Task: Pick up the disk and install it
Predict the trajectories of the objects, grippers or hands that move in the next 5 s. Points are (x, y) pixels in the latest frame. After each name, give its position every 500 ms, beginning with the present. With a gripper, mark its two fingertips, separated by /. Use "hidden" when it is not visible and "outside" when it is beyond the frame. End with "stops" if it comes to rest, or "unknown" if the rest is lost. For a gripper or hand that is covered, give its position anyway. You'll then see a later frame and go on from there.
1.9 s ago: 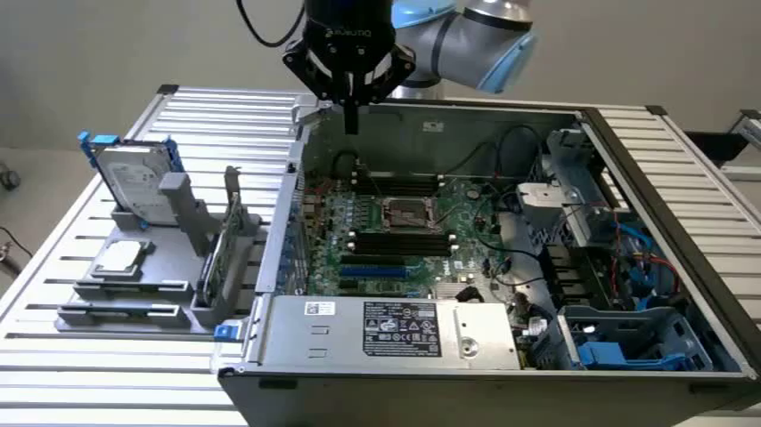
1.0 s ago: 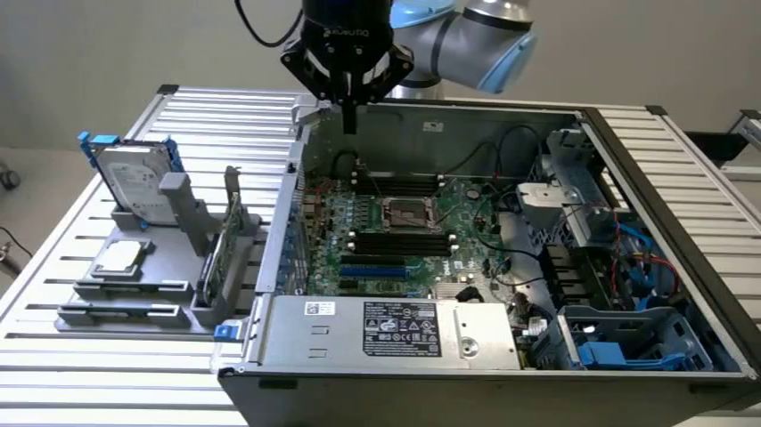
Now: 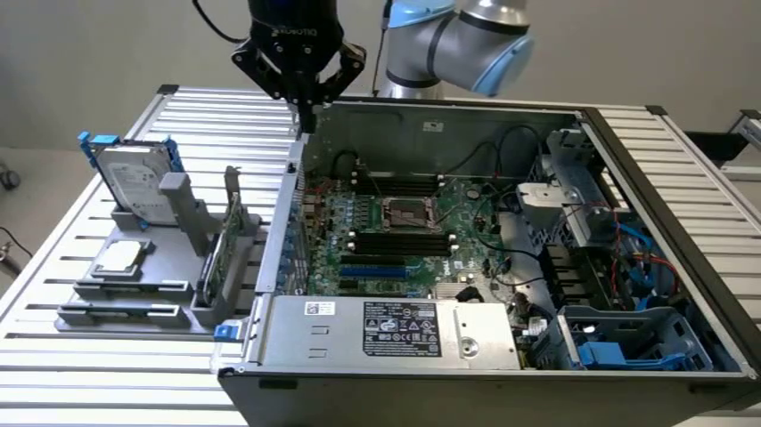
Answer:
gripper: (316, 135)/(315, 135) (296, 134)/(295, 134) (277, 133)/(276, 133) (258, 131)/(258, 131) (239, 130)/(239, 130) (220, 129)/(219, 129) (201, 127)/(201, 127) (184, 123)/(183, 123) (166, 120)/(166, 120) (149, 119)/(148, 119) (132, 118)/(131, 118)

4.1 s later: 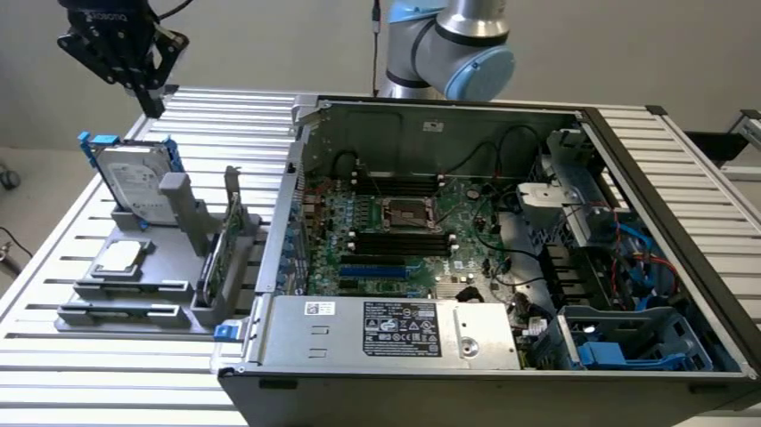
gripper: (163, 120)/(162, 120) (145, 119)/(145, 118) (128, 118)/(128, 118) (111, 118)/(111, 118) (103, 118)/(102, 118) stops

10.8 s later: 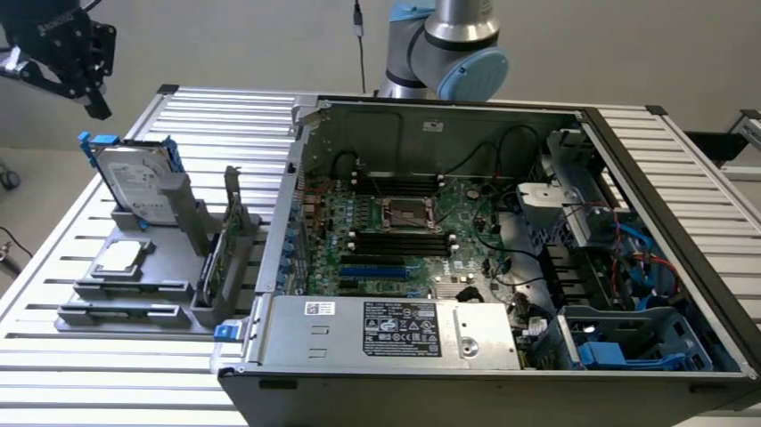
gripper: (105, 121)/(105, 121) (105, 121)/(105, 121) (105, 121)/(105, 121) (105, 121)/(104, 122) (103, 122)/(103, 123) (99, 123)/(98, 123) (99, 122)/(95, 128) (103, 121)/(94, 136) (107, 125)/(96, 143) (110, 130)/(99, 150) (114, 134)/(102, 157)

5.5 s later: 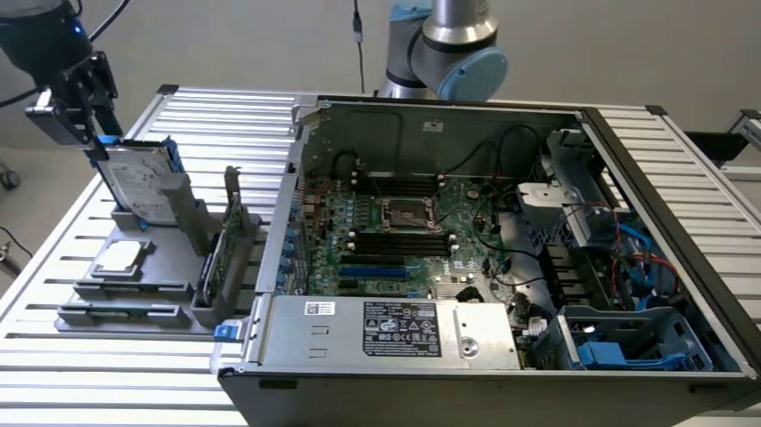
gripper: (117, 139)/(105, 162) (120, 144)/(108, 167) (122, 150)/(111, 173) stops

